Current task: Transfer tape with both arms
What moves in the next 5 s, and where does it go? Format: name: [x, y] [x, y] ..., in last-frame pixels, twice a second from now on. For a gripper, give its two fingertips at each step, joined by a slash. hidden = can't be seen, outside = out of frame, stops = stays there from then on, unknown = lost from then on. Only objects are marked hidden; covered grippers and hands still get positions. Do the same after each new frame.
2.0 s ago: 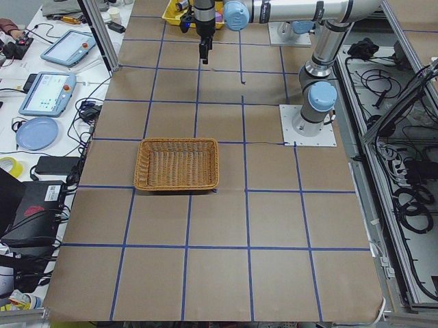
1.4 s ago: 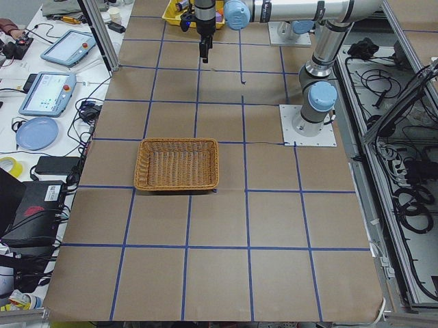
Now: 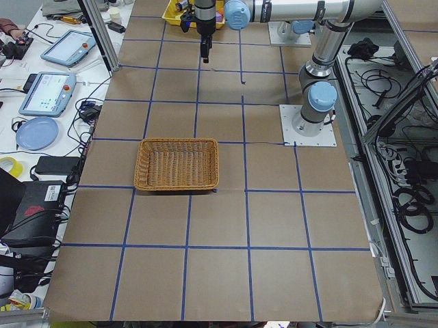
robot's right gripper: outside outside outside outside outside outside [208, 3]/outside [209, 9]/[204, 4] [209, 12]/[205, 8] [206, 10]/[205, 8] [198, 8]/[196, 7]

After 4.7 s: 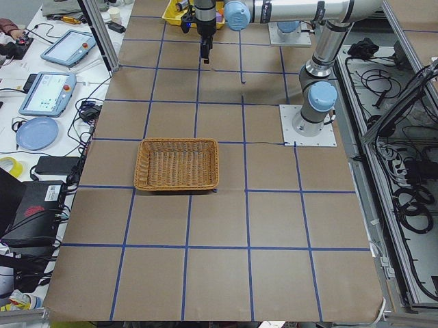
yellow tape roll: hidden hidden [191, 33] [192, 48] [193, 64] [189, 65] [185, 66] [181, 67] stops
robot's left gripper: [207, 64]/[210, 50] [207, 64]/[210, 50] [207, 64]/[210, 51] [207, 64]/[210, 51] [207, 65]/[210, 51] [207, 65]/[210, 51] [207, 65]/[210, 51] [207, 65]/[210, 51] [207, 64]/[210, 51] [201, 61]/[203, 47] [191, 61]/[193, 47]
robot's right gripper: [203, 7]/[202, 6] [194, 14]/[193, 12] [192, 41]/[191, 39] [196, 63]/[195, 61] [197, 69]/[196, 67] [188, 71]/[187, 68] [185, 73]/[184, 70] [185, 72]/[182, 66] [188, 49]/[182, 39] [205, 10]/outside outside

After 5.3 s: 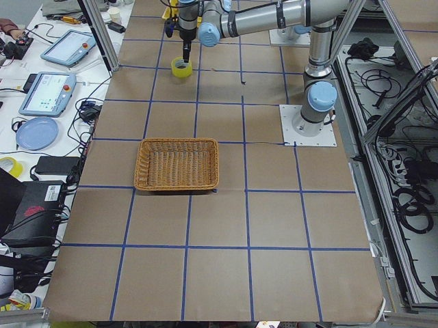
yellow tape roll: [181, 67] [181, 67] [181, 67] [181, 68] [180, 77] [178, 86] [178, 104] [181, 127] [183, 150] [183, 159] [183, 160]
robot's left gripper: [184, 64]/[186, 50] [177, 74]/[178, 60] [181, 79]/[182, 65] [183, 80]/[183, 73] [182, 80]/[182, 77] [173, 91]/[174, 88] [179, 121]/[180, 117] [183, 153]/[184, 148] [182, 166]/[183, 162] [177, 171]/[180, 160] [173, 155]/[175, 137]

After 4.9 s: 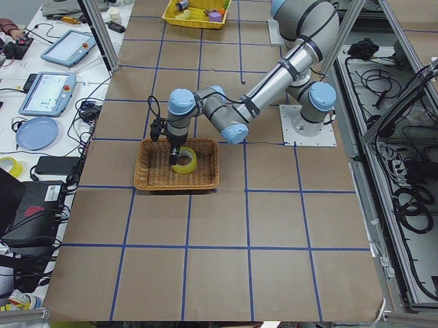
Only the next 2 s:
robot's left gripper: [173, 164]/[176, 147] [176, 121]/[177, 104] [194, 82]/[196, 67] [205, 58]/[208, 44] [210, 54]/[213, 39]

